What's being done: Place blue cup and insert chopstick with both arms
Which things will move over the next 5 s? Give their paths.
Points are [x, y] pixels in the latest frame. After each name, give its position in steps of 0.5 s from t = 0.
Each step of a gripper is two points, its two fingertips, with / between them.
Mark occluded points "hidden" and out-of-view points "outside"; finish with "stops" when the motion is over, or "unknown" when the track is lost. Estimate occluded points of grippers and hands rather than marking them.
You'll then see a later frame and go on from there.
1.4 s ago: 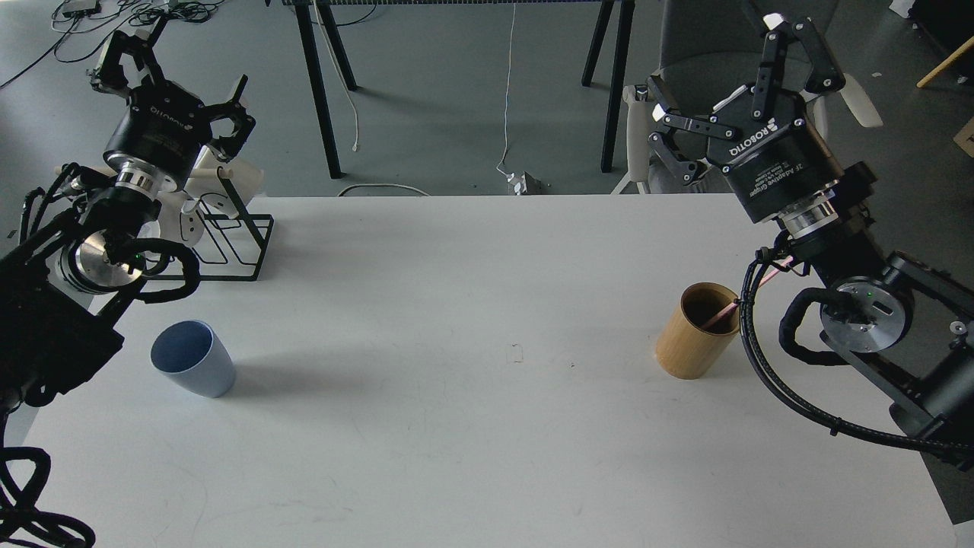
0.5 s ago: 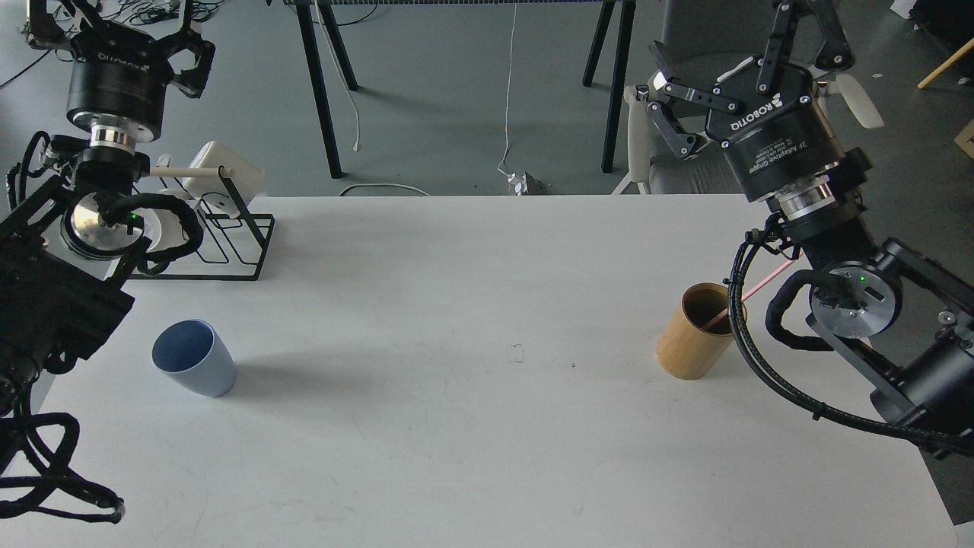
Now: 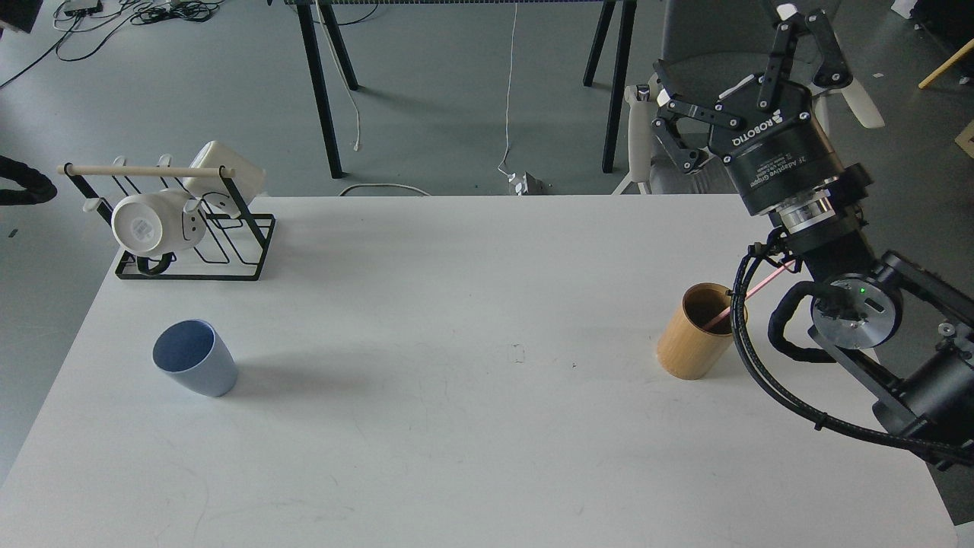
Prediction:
blue cup: [193, 359] [193, 359] [193, 359] [193, 359] [193, 359] [193, 359] [193, 359] [190, 361] [199, 350] [314, 289] [425, 303]
robot's left gripper: outside outside/[200, 12] [196, 197]/[144, 181] [147, 273]/[90, 266] [143, 315]/[86, 307] [169, 340]/[117, 332] [166, 343]/[126, 337] [160, 355]/[145, 354] [156, 345]/[153, 344] [269, 272]/[267, 271] [436, 297]/[433, 295]
robot's right gripper: outside/[668, 56] outside/[683, 37] outside/[683, 46] outside/[683, 62] [775, 13]/[684, 76] [773, 19]/[683, 81] [773, 30]/[684, 90] [772, 40]/[684, 99] [772, 42]/[684, 101] [819, 21]/[726, 77] [874, 5]/[776, 57]

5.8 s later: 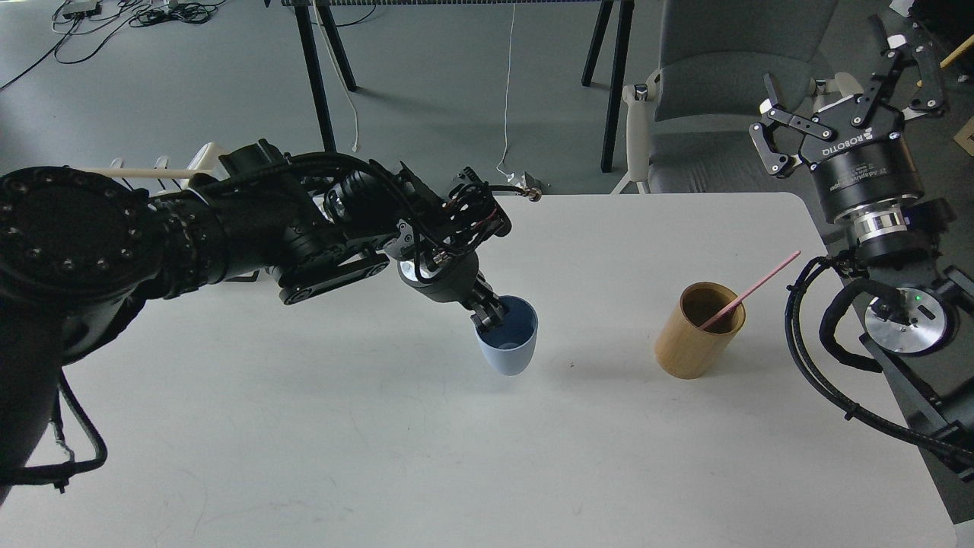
robot's left gripper: [497, 308]/[494, 303] [489, 306]/[485, 300] [487, 324]/[461, 287] [505, 270]/[465, 251] [370, 68]/[394, 125] [270, 1]/[333, 66] [289, 3]/[349, 69] [296, 12]/[355, 76] [301, 20]/[360, 83] [302, 25]/[361, 88] [304, 29]/[362, 91]
robot's right gripper: [876, 18]/[779, 69] [875, 18]/[779, 69] [875, 20]/[778, 71] outside/[784, 20] outside [869, 139]/[888, 171] [769, 242]/[792, 260] [749, 264]/[762, 272] [750, 266]/[759, 272] [750, 269]/[756, 273] [758, 267]/[760, 268]

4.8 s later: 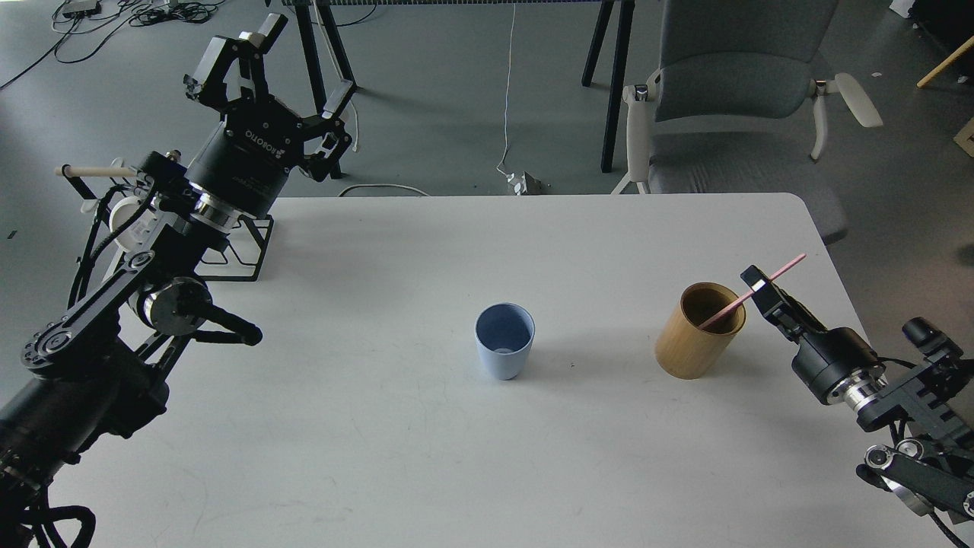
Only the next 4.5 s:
pink chopstick: [740, 300] [758, 283] [837, 195] [700, 205] [561, 215] [518, 242] [504, 286] [522, 303] [533, 312] [533, 312]
robot's left gripper: [303, 28]/[361, 91] [310, 32]/[368, 94] [300, 52]/[355, 111] [302, 84]/[353, 139] [302, 87]/[352, 141] [298, 89]/[348, 144] [293, 91]/[343, 145] [294, 90]/[344, 144] [303, 28]/[360, 87] [287, 14]/[350, 73]
robot's right gripper: [754, 269]/[756, 270] [781, 251]/[782, 251] [860, 160]/[860, 160] [694, 94]/[695, 93] [535, 174]/[536, 173] [509, 206]/[509, 205] [489, 225]/[502, 215] [480, 196]/[513, 190] [627, 44]/[637, 86] outside/[716, 40]

